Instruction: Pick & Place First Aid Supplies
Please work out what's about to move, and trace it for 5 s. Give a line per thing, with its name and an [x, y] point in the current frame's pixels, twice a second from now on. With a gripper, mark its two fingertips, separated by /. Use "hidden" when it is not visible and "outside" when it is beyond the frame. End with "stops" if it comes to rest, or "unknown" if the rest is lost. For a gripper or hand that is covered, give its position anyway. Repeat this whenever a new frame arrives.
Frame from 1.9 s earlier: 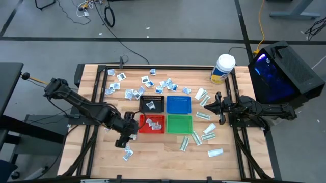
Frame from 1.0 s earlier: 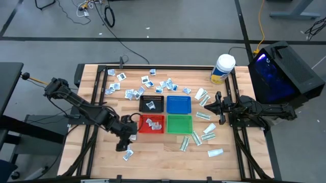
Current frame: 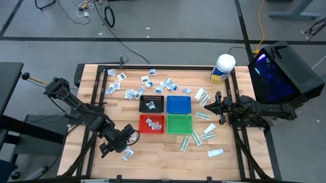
robot's left gripper: [129, 143]/[121, 149] [130, 147]/[122, 152] [129, 146]/[122, 150] [130, 143]/[123, 147] [131, 144]/[123, 148] [132, 144]/[125, 148] [130, 144]/[123, 148] [129, 145]/[124, 147] [128, 146]/[125, 147] [129, 146]/[126, 147] [131, 145]/[128, 147]

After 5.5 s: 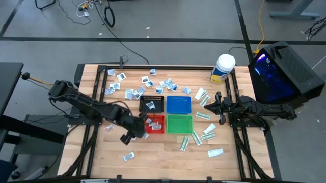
small white sachet: [145, 135] [150, 126] [151, 124] [151, 124] [151, 124] hidden hidden hidden [152, 124] stops
robot's left gripper: [145, 132]/[142, 135] [150, 122]/[148, 126] [152, 121]/[151, 124] [152, 122]/[151, 125] [152, 122]/[151, 125] [153, 121]/[151, 130] [149, 121]/[146, 131] [135, 123]/[132, 134] [132, 128]/[129, 138] [132, 128]/[128, 141] [133, 128]/[129, 141]

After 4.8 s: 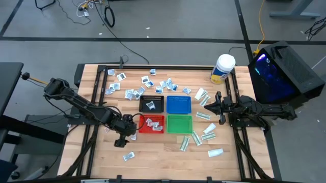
robot's left gripper: [133, 129]/[129, 142] [135, 128]/[131, 141] [136, 129]/[132, 142] [136, 128]/[133, 141] [136, 129]/[133, 141] [136, 129]/[133, 141] [135, 130]/[133, 140] [135, 131]/[133, 140] [134, 132]/[132, 140] [134, 131]/[132, 140] [139, 128]/[137, 138]

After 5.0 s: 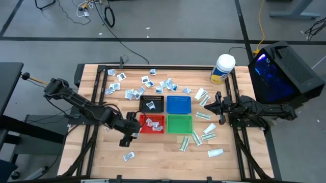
small white sachet: [135, 133] [141, 130] [147, 126] hidden [148, 126] stops
robot's left gripper: [139, 128]/[137, 138] [147, 119]/[146, 128] [148, 119]/[148, 128] [148, 120]/[146, 132] [142, 129]/[139, 143] [132, 142]/[130, 156] [133, 144]/[135, 158] [130, 148]/[132, 161] [128, 148]/[131, 160] [127, 151]/[130, 163] [127, 151]/[130, 163]

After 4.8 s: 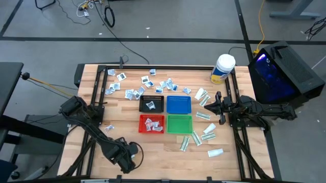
small white sachet: [129, 156] hidden hidden hidden hidden hidden hidden [147, 132] [153, 125] [154, 124] [155, 123]
robot's left gripper: [127, 151]/[130, 163] [127, 150]/[131, 162] [127, 151]/[130, 162] [128, 154]/[129, 160] [129, 155]/[129, 158] [130, 153]/[131, 157] [138, 144]/[138, 148] [146, 130]/[146, 134] [149, 119]/[150, 123] [151, 116]/[152, 120] [151, 119]/[152, 125]

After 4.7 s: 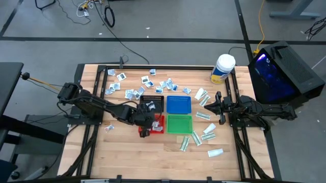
robot's left gripper: [151, 119]/[151, 122] [151, 119]/[152, 127] [145, 123]/[145, 132] [130, 121]/[131, 131] [116, 125]/[118, 134] [108, 123]/[111, 131] [108, 124]/[112, 131] [108, 127]/[111, 132] [109, 128]/[110, 131] [110, 128]/[111, 131] [120, 128]/[121, 131]

